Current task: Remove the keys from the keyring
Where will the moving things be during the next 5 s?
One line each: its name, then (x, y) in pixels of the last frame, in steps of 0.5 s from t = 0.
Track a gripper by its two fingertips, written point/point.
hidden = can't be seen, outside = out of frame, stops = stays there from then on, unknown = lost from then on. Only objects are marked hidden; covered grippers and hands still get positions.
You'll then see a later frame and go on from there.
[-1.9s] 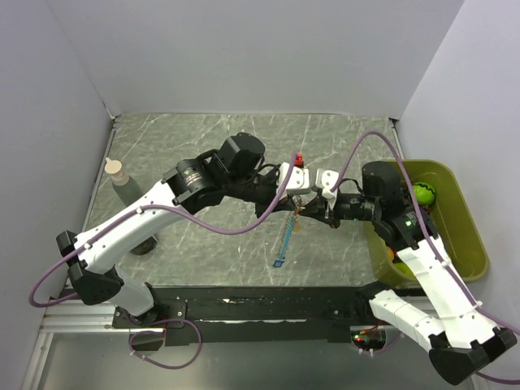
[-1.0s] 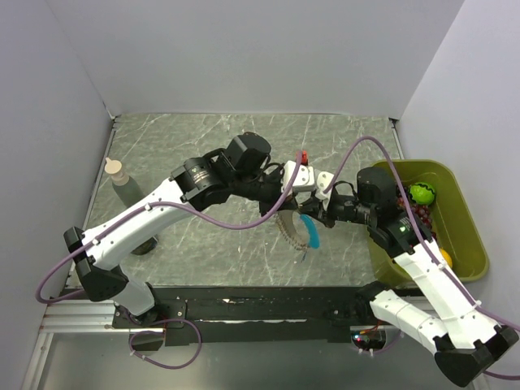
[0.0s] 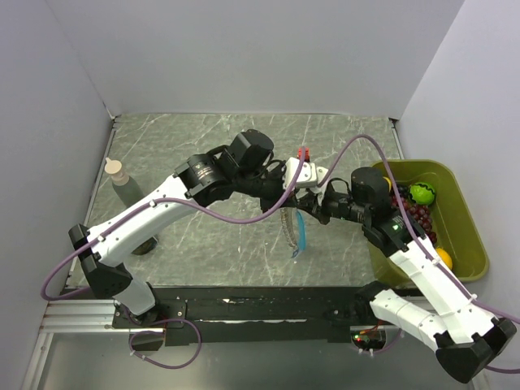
large metal keyring with blue handle: (293, 227) (297, 220) (300, 212) (306, 199) (295, 215) (299, 227) (298, 228) (294, 229) (293, 224) (292, 219) (287, 216)
key with blue tag: (295, 253) (294, 251) (293, 247) (284, 213) (276, 243) (299, 262) (298, 261) (288, 263) (285, 256) stops
key with yellow tag: hidden hidden (315, 184) (320, 188) (309, 193) (305, 199) (305, 199) (306, 199) (306, 198) (306, 196) (309, 194)
robot's left gripper: (297, 206)/(297, 206) (298, 197)/(298, 197) (294, 194)/(294, 194) (290, 194)/(290, 195) (291, 190)/(292, 203) (292, 195)/(293, 207) (300, 208)/(301, 212) (301, 209)/(301, 209) (296, 203)/(296, 203) (293, 203)/(293, 203) (285, 199)/(285, 199)
robot's right gripper: (294, 203)/(294, 203) (300, 191)/(300, 191) (316, 181)/(316, 181) (319, 185)/(319, 185) (306, 193)/(306, 193) (302, 199)/(302, 199) (301, 201)/(301, 201) (302, 200)/(302, 200) (304, 200)/(304, 200) (299, 205)/(299, 205) (306, 195)/(306, 195)

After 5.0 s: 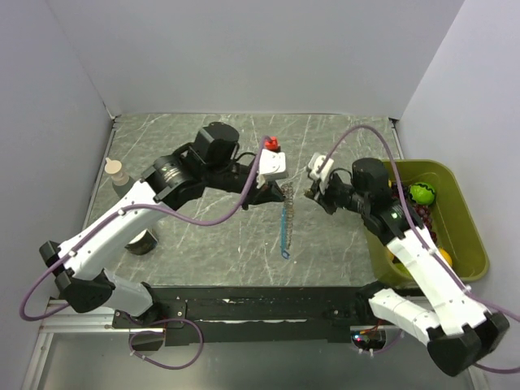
large metal keyring with blue handle: (287, 216) (252, 212) (251, 206) (250, 200) (249, 194) (248, 187) (247, 181) (245, 175) (244, 169) (247, 169) (251, 172)
key with blue tag: (285, 254) (242, 252) (243, 246) (244, 240) (245, 234) (247, 228) (248, 222) (249, 216) (251, 210) (254, 207) (258, 206)
key with yellow tag: (309, 193) (305, 184) hidden hidden hidden hidden hidden hidden hidden hidden hidden
robot's left gripper: (284, 199)/(284, 199) (249, 193)/(249, 193) (241, 187)/(241, 187) (243, 189)/(243, 189) (248, 187)/(248, 187) (255, 165)/(255, 165) (251, 153)/(251, 153) (244, 144)/(244, 144) (242, 141)/(242, 141) (240, 141)/(240, 141) (242, 146)/(247, 152)
robot's right gripper: (306, 193)/(306, 193) (297, 172)/(297, 172) (303, 173)/(303, 173) (301, 178)/(309, 173) (291, 184)/(296, 174) (275, 216)/(274, 202) (266, 218)/(265, 204) (254, 219)/(254, 205) (250, 207)/(250, 206) (255, 208)/(255, 208) (269, 206)/(269, 206)

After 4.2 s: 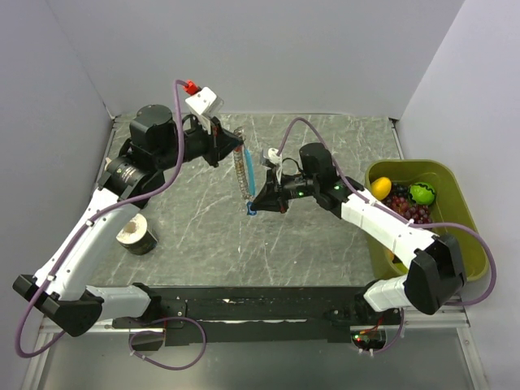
large metal keyring with blue handle: (244, 167) (248, 170) (253, 173) (258, 176) (262, 179) (267, 183) (272, 186) (276, 189) (281, 192) (282, 195) (283, 197)
key with blue tag: (251, 208) (255, 207) (259, 206) (263, 205) (267, 204) (271, 203) (275, 202) (279, 201) (282, 200) stops
robot's left gripper: (242, 140)/(242, 140) (241, 146)/(241, 146) (243, 147)/(249, 155) (254, 170)/(256, 186) (262, 184)/(263, 202) (272, 186)/(274, 198) (273, 188)/(274, 195) (275, 189)/(275, 198) (275, 188)/(276, 201) (279, 192)/(280, 197) (280, 196)/(280, 196)
robot's right gripper: (250, 207)/(250, 207) (261, 208)/(261, 208) (271, 207)/(271, 207) (278, 208)/(278, 208) (279, 198)/(279, 198) stops

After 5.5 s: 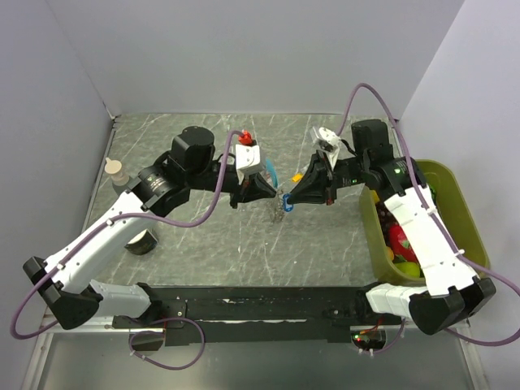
large metal keyring with blue handle: (275, 190) (276, 200) (276, 208) stops
robot's left gripper: (275, 193)/(275, 193) (272, 193)/(272, 193) (272, 192)/(273, 200) (273, 194)/(274, 207) (277, 196)/(278, 207) (279, 198)/(279, 198) (280, 195)/(280, 195) (273, 196)/(273, 196) (275, 200)/(275, 200) (275, 208)/(275, 208) (275, 208)/(275, 208)
robot's right gripper: (287, 199)/(287, 199) (289, 202)/(289, 202) (288, 200)/(288, 200) (284, 196)/(284, 196) (283, 199)/(283, 199) (283, 201)/(283, 201) (286, 199)/(286, 199) (294, 201)/(296, 192) (292, 202)/(294, 190) (283, 207)/(284, 196) (282, 215)/(282, 205)

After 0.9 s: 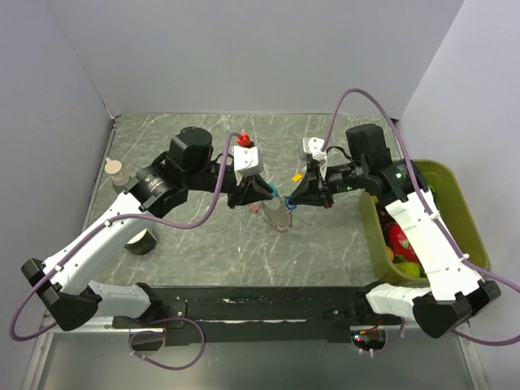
robot's left gripper: (272, 191)/(273, 197) (273, 194)/(273, 207) (277, 196)/(277, 208) (279, 198)/(279, 199) (280, 197)/(280, 197) (274, 195)/(274, 195) (274, 199)/(274, 199) (275, 206)/(275, 206) stops
robot's right gripper: (288, 201)/(288, 201) (285, 197)/(285, 197) (283, 199)/(283, 199) (283, 201)/(283, 201) (285, 201)/(285, 201) (292, 201)/(293, 194) (293, 202)/(295, 190) (286, 207)/(287, 196) (282, 214)/(282, 204) (278, 212)/(278, 203) (279, 207)/(278, 205)

